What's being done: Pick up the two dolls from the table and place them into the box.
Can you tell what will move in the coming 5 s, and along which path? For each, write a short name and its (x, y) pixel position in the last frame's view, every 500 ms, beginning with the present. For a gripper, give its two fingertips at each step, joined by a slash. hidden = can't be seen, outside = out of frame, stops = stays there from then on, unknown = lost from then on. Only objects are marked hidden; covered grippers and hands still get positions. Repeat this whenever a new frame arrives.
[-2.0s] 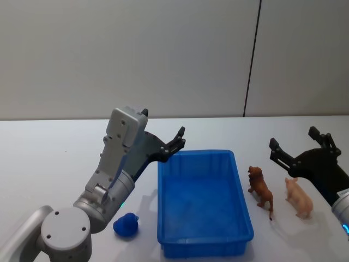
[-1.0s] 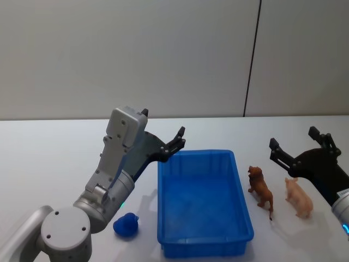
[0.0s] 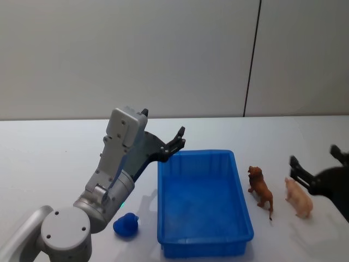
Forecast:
pink toy pig: (299, 198) (299, 198) (299, 198) (299, 198) (299, 198) (298, 198) (298, 197) (296, 185) (290, 152) (274, 122) (244, 117)
robot's right gripper: (292, 161)/(330, 151) (304, 181)/(342, 171) (282, 184)/(316, 174) (280, 191)/(313, 183) (279, 194)/(308, 188) (286, 194)/(300, 191) (286, 195)/(298, 192) (284, 181)/(296, 179) (280, 144)/(293, 141) (263, 115)/(276, 112) (230, 115)/(242, 110)

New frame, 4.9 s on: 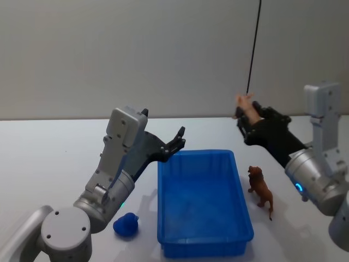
pink toy pig: (251, 113) (218, 134) (194, 201) (190, 203) stops
brown toy lion: (260, 189) (260, 189) (260, 189) (260, 189) (260, 189) (260, 189) (260, 189) (260, 189) (260, 188) (259, 183) (261, 170)
robot's right gripper: (237, 113)/(249, 108) (207, 137)/(218, 131) (191, 167)/(209, 156) (194, 168)/(221, 152) (237, 157)/(267, 144) (261, 190)/(291, 177) (268, 215)/(297, 202) (248, 213)/(276, 199) (243, 207)/(267, 195) (249, 202)/(260, 196) (257, 181)/(266, 177)

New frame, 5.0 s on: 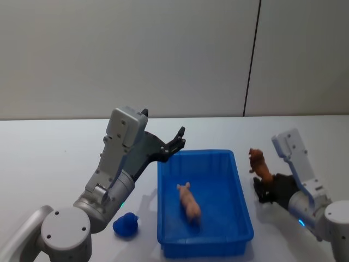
brown toy lion: (261, 170) (263, 138) (241, 135) (209, 182) (204, 193) stops
robot's left gripper: (146, 110)/(181, 128) (146, 110)/(181, 128) (146, 110)/(181, 128) (146, 110)/(181, 128) (146, 110)/(181, 128) (146, 110)/(181, 128) (146, 110)/(181, 128) (136, 116)/(170, 133) (112, 143)/(147, 159) (105, 185)/(138, 202) (100, 193)/(132, 211)
robot's right gripper: (257, 181)/(266, 177) (257, 150)/(266, 146) (236, 146)/(245, 141) (209, 168)/(222, 159) (189, 192)/(212, 174) (206, 174)/(231, 157) (239, 155)/(268, 142) (282, 142)/(315, 133) (331, 131)/outside outside outside

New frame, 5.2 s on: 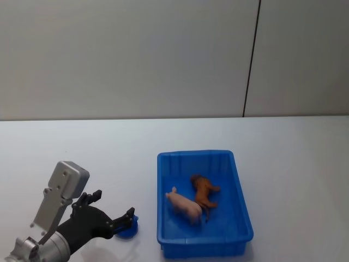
blue rubber duck: (126, 225) (126, 225) (126, 225) (126, 225) (127, 225) (127, 225) (125, 219) (132, 192) (144, 156) (165, 139) (197, 150)
robot's left gripper: (100, 192)/(131, 209) (107, 200)/(136, 219) (114, 205)/(140, 225) (120, 206)/(146, 225) (123, 209)/(147, 226) (130, 214)/(141, 222) (129, 212)/(138, 218) (124, 183)/(131, 187) (139, 139)/(144, 142) (174, 125)/(179, 129) (204, 142)/(210, 147)

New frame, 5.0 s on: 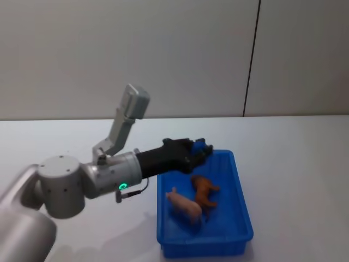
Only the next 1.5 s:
blue rubber duck: (197, 150) (222, 217) (226, 232) (225, 234)
robot's left gripper: (204, 142)/(210, 147) (212, 143)/(228, 156) (192, 120)/(215, 139) (160, 96)/(189, 113)

